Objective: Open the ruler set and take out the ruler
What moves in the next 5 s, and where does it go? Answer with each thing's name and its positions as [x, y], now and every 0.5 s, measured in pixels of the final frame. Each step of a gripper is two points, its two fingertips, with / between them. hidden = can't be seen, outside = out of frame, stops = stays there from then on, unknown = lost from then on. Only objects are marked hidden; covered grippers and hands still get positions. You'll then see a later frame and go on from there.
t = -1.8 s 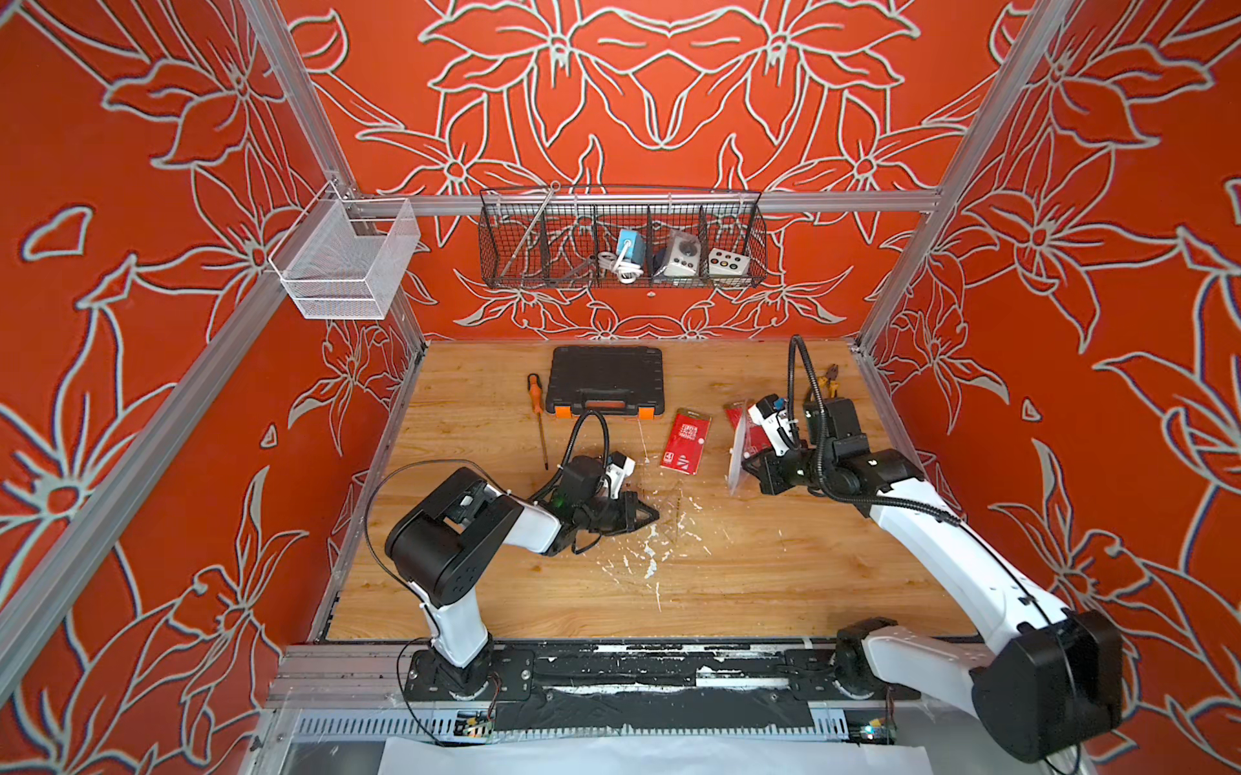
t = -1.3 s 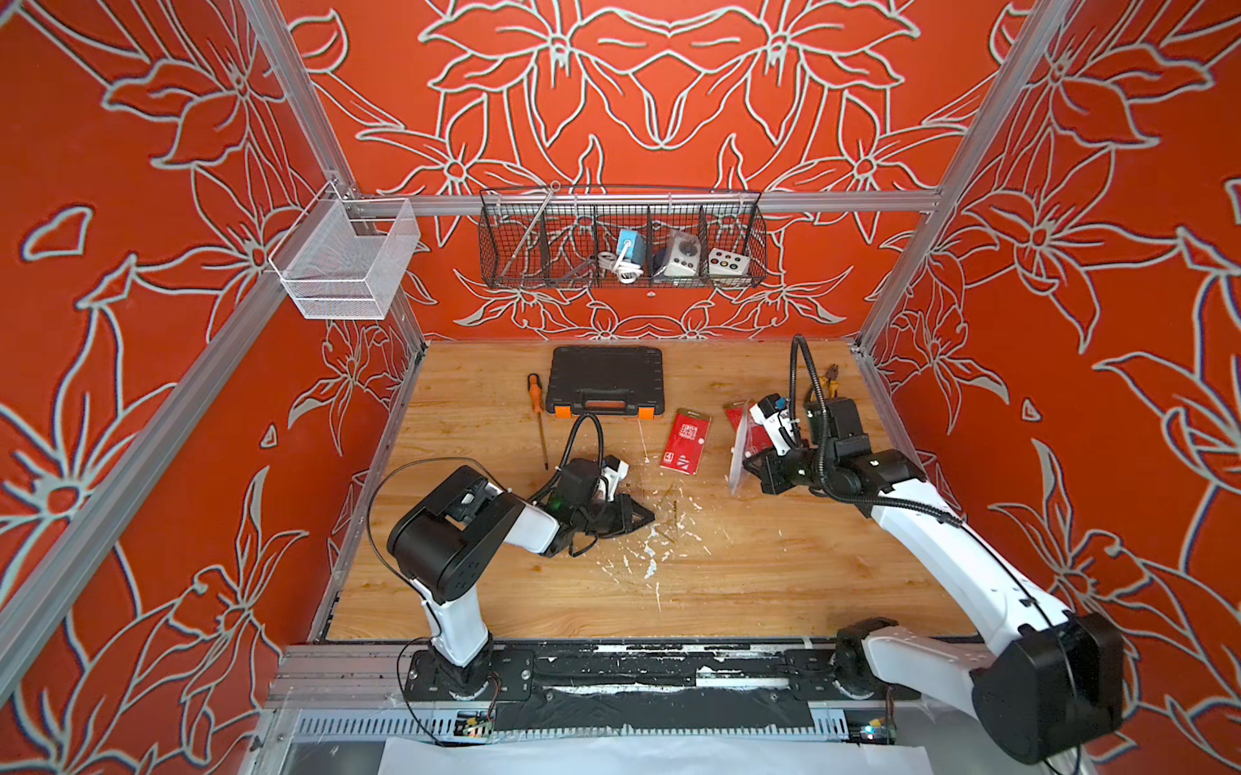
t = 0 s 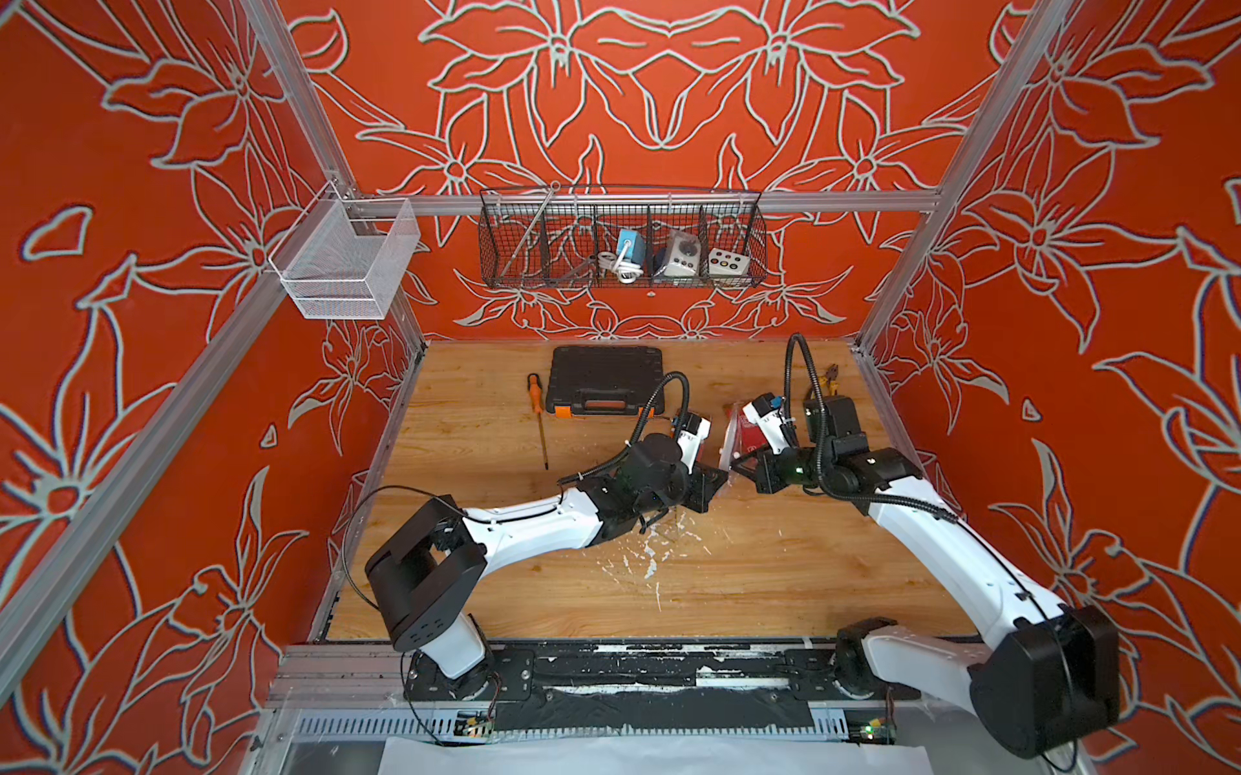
red ruler set packet: [729, 446] [731, 449] [733, 457] [732, 457] [731, 457] [732, 466] [736, 477] [740, 479] [738, 479] stops
robot's left gripper: [723, 475]/[727, 476] [722, 467]/[725, 468] [723, 466]/[729, 468] [726, 465]/[737, 470] [725, 466]/[732, 471] [720, 468]/[730, 479] [735, 482]/[737, 486] [747, 486]/[751, 493] [747, 485]/[751, 494] [746, 484]/[747, 487] [738, 483]/[738, 483]
robot's right gripper: [733, 465]/[733, 465] [730, 467]/[730, 467] [728, 473]/[728, 473] [726, 473]/[726, 473] [718, 475]/[718, 475] [715, 484]/[715, 484] [716, 491]/[716, 491] stops

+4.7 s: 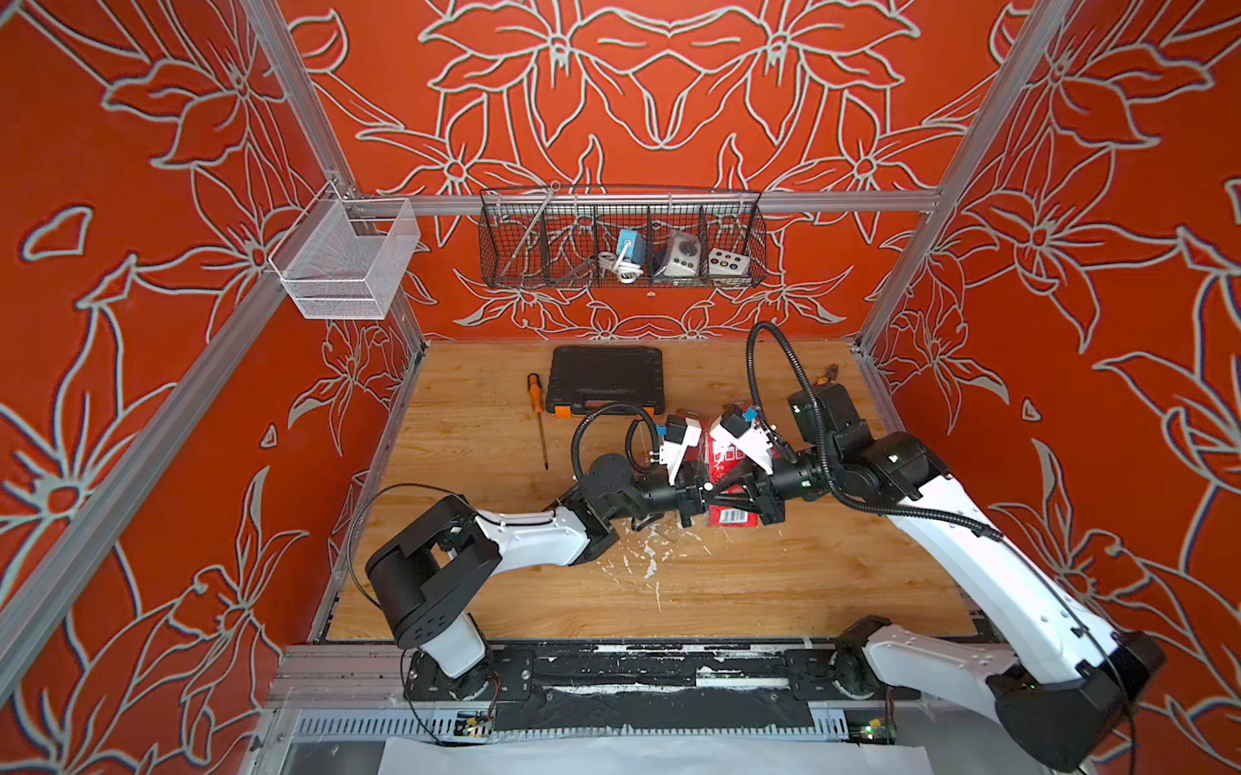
red ruler set packet: [731, 477] [729, 475] [727, 473] [726, 468] [741, 455] [805, 455] [839, 480] [838, 498] stops
clear straight ruler: hidden hidden [716, 471] [707, 448] [670, 424] [681, 490] [703, 525] stops
robot's left gripper: [745, 483]/[745, 483] [733, 481]/[733, 481] [719, 477]/[719, 477] [714, 459]/[714, 459] [678, 429]/[678, 429] [679, 490]/[679, 490] [707, 521]/[707, 521] [712, 525]/[712, 525] [712, 521]/[714, 521] [709, 510]/[714, 510] [719, 467]/[730, 469]
robot's right gripper: [707, 498]/[707, 498] [713, 488]/[713, 488] [715, 481]/[715, 481] [716, 480]/[716, 480] [742, 467]/[742, 467] [820, 464]/[820, 464] [858, 487]/[858, 487] [835, 494]/[851, 493] [825, 488]/[842, 487] [807, 468]/[827, 469] [776, 439]/[795, 441]

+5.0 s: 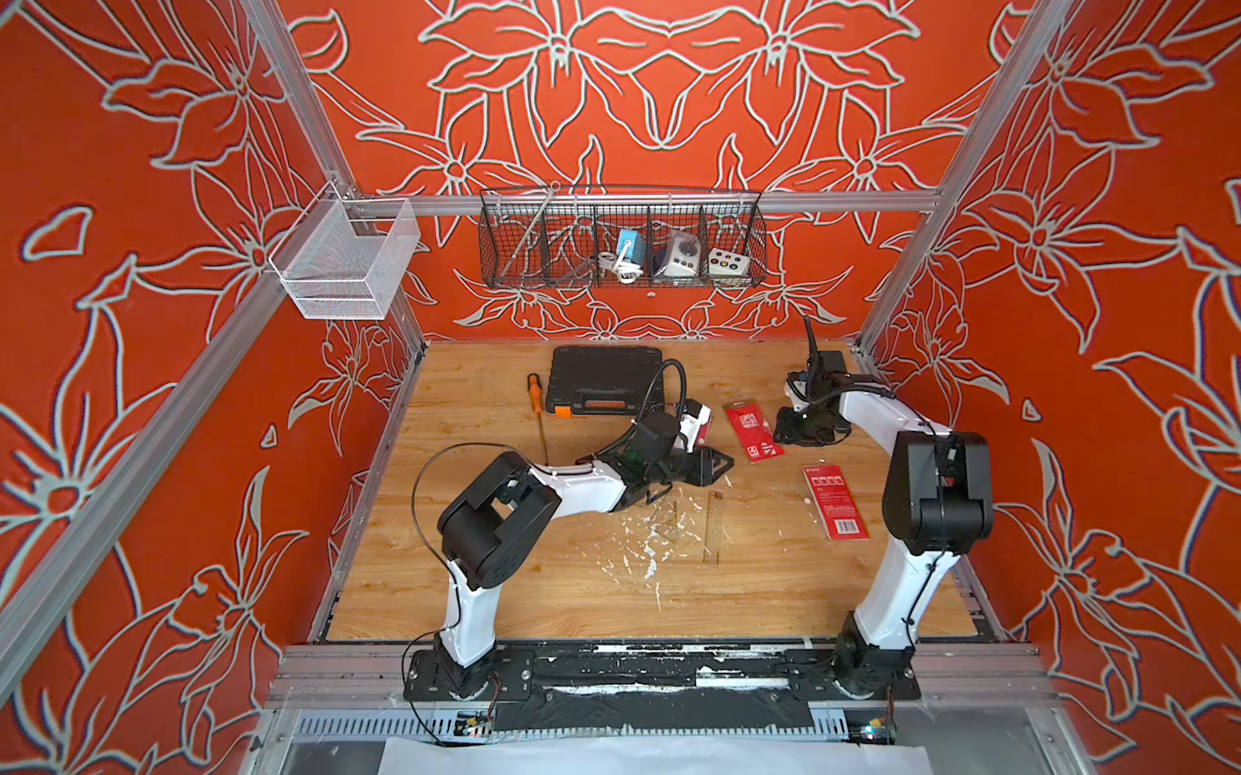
red ruler set packet: [752, 428] [752, 428] [758, 428] [752, 426] [754, 420] [747, 411] [733, 408] [718, 417] [717, 421] stops
robot's left gripper: [722, 461]/[733, 464] [746, 438]/[756, 440] [750, 437]/[753, 438] [749, 436]/[751, 436] [735, 441]/[751, 443] [716, 433]/[735, 437] [707, 436]/[725, 444] [704, 429]/[721, 436] [717, 433]/[718, 434] stops
robot's right gripper: [776, 438]/[794, 440] [774, 433]/[792, 439] [764, 433]/[779, 440] [771, 438]/[771, 438] [777, 428]/[777, 428] [787, 417]/[787, 417] [761, 426]/[761, 426] [745, 437]/[745, 437] [747, 442]/[747, 442] [736, 446]/[753, 442] [725, 431]/[744, 426]

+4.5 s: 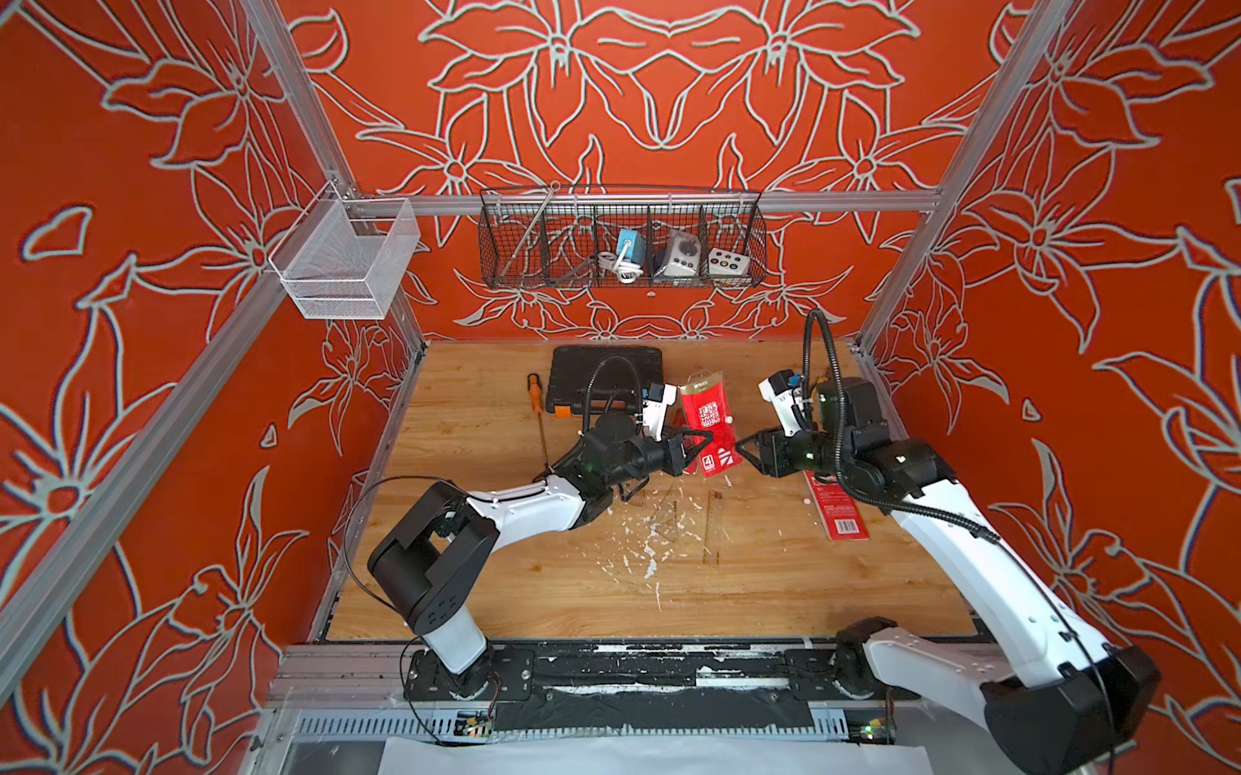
red ruler set packet: [710, 426] [711, 429] [712, 430] [714, 431] [717, 432] [715, 433] [714, 434] [714, 434] [705, 433] [705, 457] [704, 457]
robot's left gripper: [711, 437]/[712, 437] [716, 440]/[717, 440] [715, 439]/[716, 439] [716, 439]/[717, 440] [715, 443]/[716, 443] [712, 444]/[713, 444] [712, 447]/[713, 447] [713, 447]/[714, 447] [701, 444]/[702, 445] [670, 436]/[687, 439] [698, 440]/[701, 441]
robot's right gripper: [736, 446]/[753, 441] [725, 431]/[743, 426] [736, 425]/[736, 425] [741, 425]/[741, 425] [767, 416]/[767, 416] [728, 440]/[751, 430] [737, 434]/[761, 425] [736, 426]/[743, 423] [730, 431]/[730, 431] [721, 460]/[722, 460] [712, 454]/[712, 454]

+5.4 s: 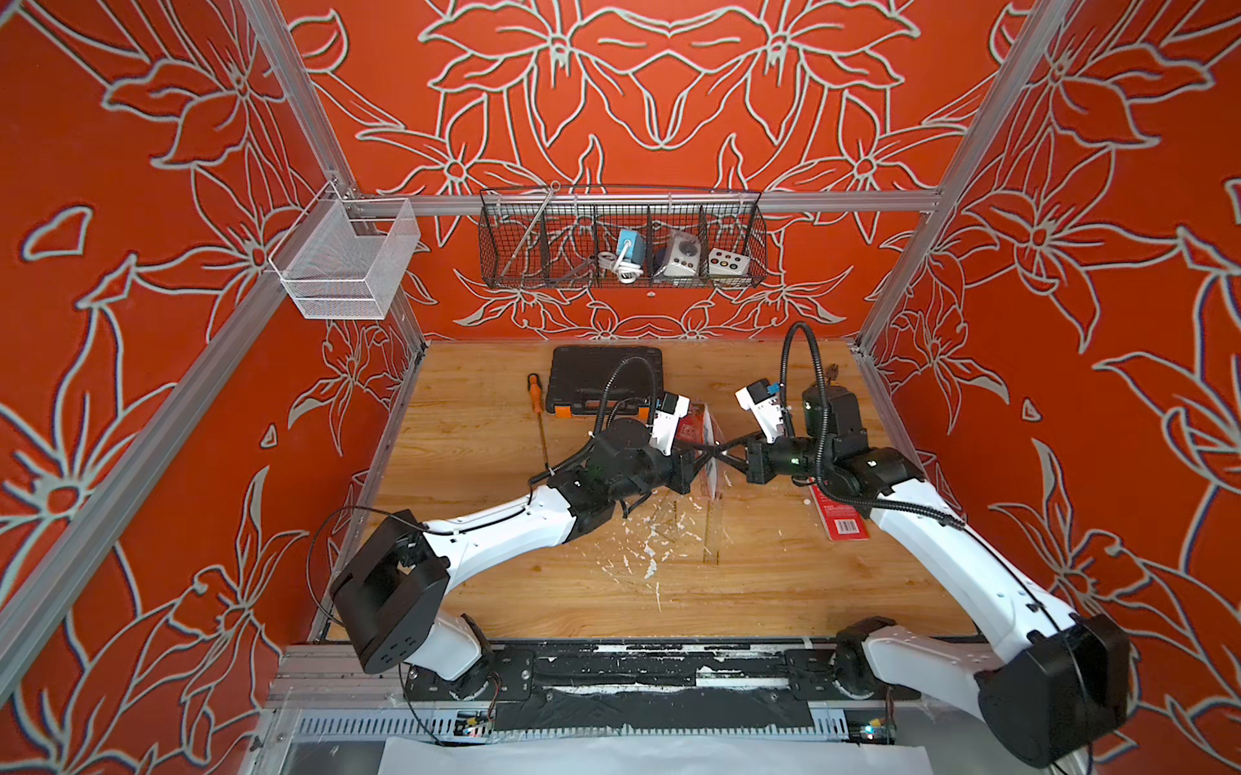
red ruler set packet: [708, 455] [708, 453] [708, 459] [712, 463] [714, 463] [716, 463] [717, 463] [716, 462] [727, 458] [747, 453] [773, 449]
robot's right gripper: [714, 452]/[714, 452] [715, 452]/[715, 452] [715, 460]/[715, 459] [716, 464]/[717, 464] [717, 460]/[717, 460] [717, 460]/[717, 460] [717, 461]/[718, 461] [723, 462]/[723, 462] [731, 460]/[732, 460] [750, 450]/[751, 450] [782, 449]/[782, 448]

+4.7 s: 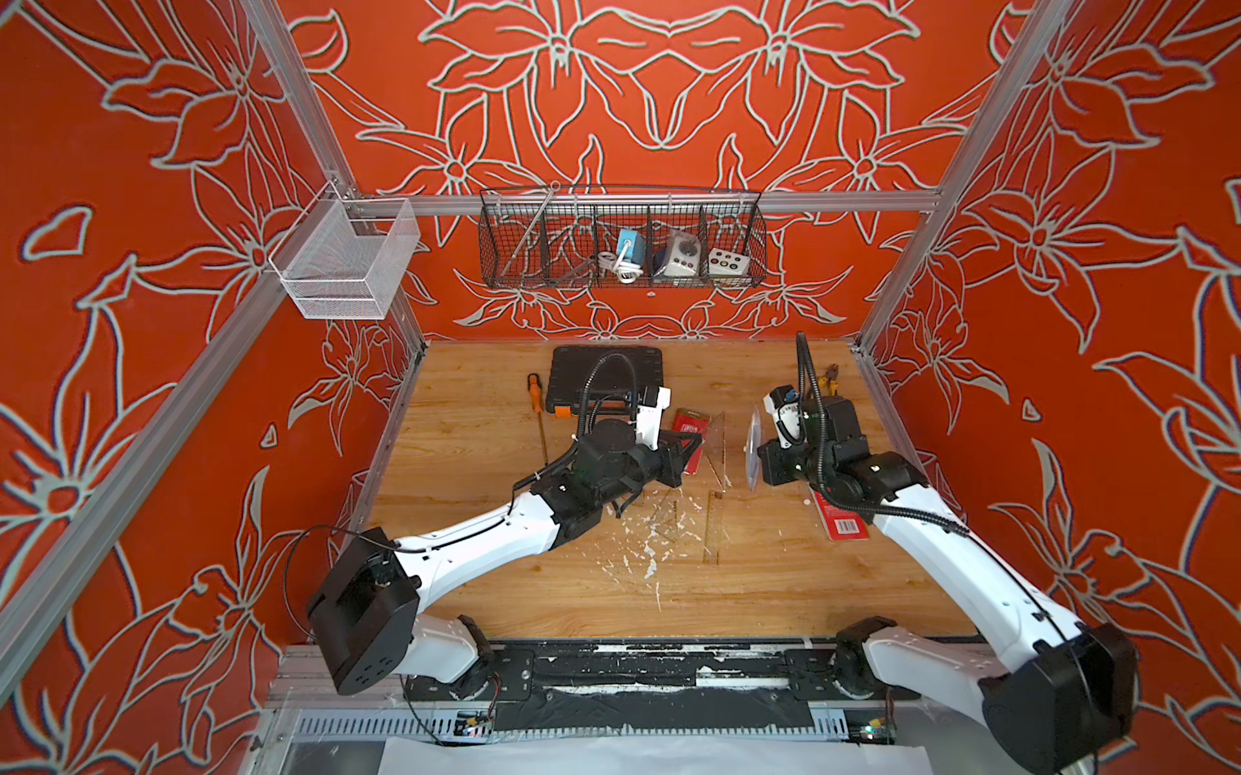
red ruler set packet: [754, 451] [782, 448] [791, 448] [791, 448] [791, 448] [789, 448] [772, 449] [756, 447] stops
clear triangle ruler: [716, 451] [736, 478] [757, 496] [761, 508] stops
robot's left gripper: [701, 438]/[701, 438] [719, 463]/[719, 463] [749, 476]/[749, 476] [753, 486]/[753, 486] [745, 492]/[746, 492] [736, 488]/[745, 488] [733, 444]/[743, 446] [751, 460]/[751, 460] [755, 466]/[755, 466] [752, 453]/[754, 454] [747, 446]/[752, 447]
robot's right gripper: [760, 450]/[761, 450] [791, 447]/[792, 447] [799, 449]/[800, 449] [800, 450]/[801, 450] [801, 451]/[801, 451] [799, 451]/[800, 451] [781, 453]/[782, 452] [762, 447]/[762, 446] stops

